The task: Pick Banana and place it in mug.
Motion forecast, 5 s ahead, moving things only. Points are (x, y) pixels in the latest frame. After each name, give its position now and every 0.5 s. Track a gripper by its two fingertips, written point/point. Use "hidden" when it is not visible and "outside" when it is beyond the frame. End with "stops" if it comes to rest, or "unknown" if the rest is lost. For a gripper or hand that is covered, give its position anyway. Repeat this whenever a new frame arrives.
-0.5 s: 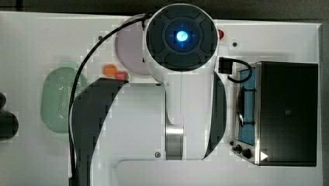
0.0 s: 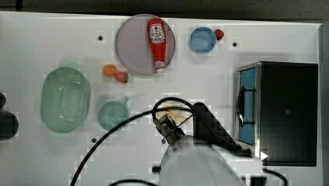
peeled yellow toy banana: (172, 113) hidden hidden hidden hidden hidden hidden hidden hidden (100, 119) (118, 117)
gripper: (195, 158)/(171, 127) (190, 117)/(170, 93) (181, 129)/(167, 111) (179, 117)/(166, 100) (175, 119)/(165, 109) (177, 110)/(172, 104) (174, 110)/(168, 103) (167, 117)/(159, 108) (104, 126)/(96, 117) (87, 128)/(81, 120) (108, 127)/(103, 119)

